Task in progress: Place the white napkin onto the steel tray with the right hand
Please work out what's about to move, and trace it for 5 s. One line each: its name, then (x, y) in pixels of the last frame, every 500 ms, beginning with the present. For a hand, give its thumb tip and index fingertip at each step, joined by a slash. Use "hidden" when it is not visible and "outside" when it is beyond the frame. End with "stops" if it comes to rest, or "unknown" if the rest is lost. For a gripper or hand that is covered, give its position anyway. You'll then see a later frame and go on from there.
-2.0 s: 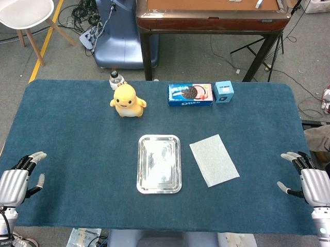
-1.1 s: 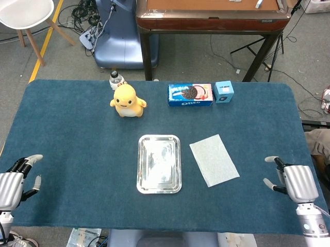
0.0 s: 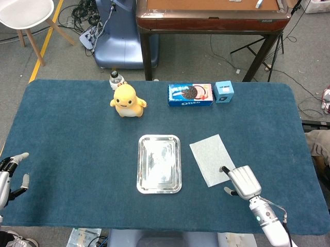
white napkin: (214, 161) (214, 161) (214, 161) (214, 161) (214, 161) (213, 160) (212, 157) (213, 157) (213, 158) (218, 158) (219, 155)
right robot hand: (225, 188)/(220, 170) (222, 190)/(217, 173) (217, 189)/(211, 173) (213, 187)/(207, 171) (212, 186)/(207, 171) (211, 184)/(205, 170) (209, 181)/(205, 170) (208, 180)/(205, 170) (208, 179)/(205, 171) (210, 176)/(208, 168) (208, 166)/(208, 159)

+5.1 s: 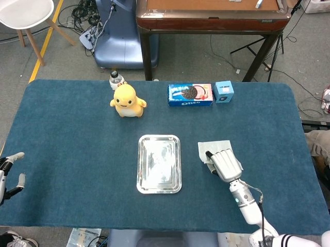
white napkin: (219, 155) (211, 153) (200, 147) (186, 144) (172, 144) (157, 149) (156, 154) (159, 157) (160, 159) stops
left robot hand: (22, 174)/(24, 154) (20, 174)/(21, 154) (15, 174)/(17, 153) (7, 174)/(7, 153) (2, 174)/(2, 154) (1, 174)/(3, 158) (1, 175)/(3, 159) (1, 175)/(4, 160) (2, 175)/(5, 160) stops
right robot hand: (207, 163)/(207, 157) (199, 154)/(199, 149) (187, 145)/(187, 140) (172, 140)/(171, 133) (157, 138)/(154, 131) (141, 147)/(138, 142) (141, 153)/(137, 149) (144, 160)/(139, 154) (146, 163)/(141, 157) (148, 167)/(143, 159) (151, 173)/(144, 161)

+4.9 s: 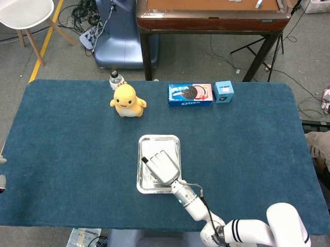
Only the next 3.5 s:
left robot hand: (3, 175)/(6, 161) (3, 175)/(7, 161) (3, 175)/(7, 161) (3, 175)/(7, 161) (3, 176)/(8, 161) (4, 176)/(9, 162) (12, 177)/(16, 163) (23, 180)/(28, 165)
right robot hand: (151, 172)/(143, 161) (153, 177)/(145, 161) (154, 179)/(145, 160) (154, 185)/(145, 166) (159, 187)/(150, 167) (173, 179)/(164, 159) (216, 176)/(209, 154) (251, 182)/(248, 158)

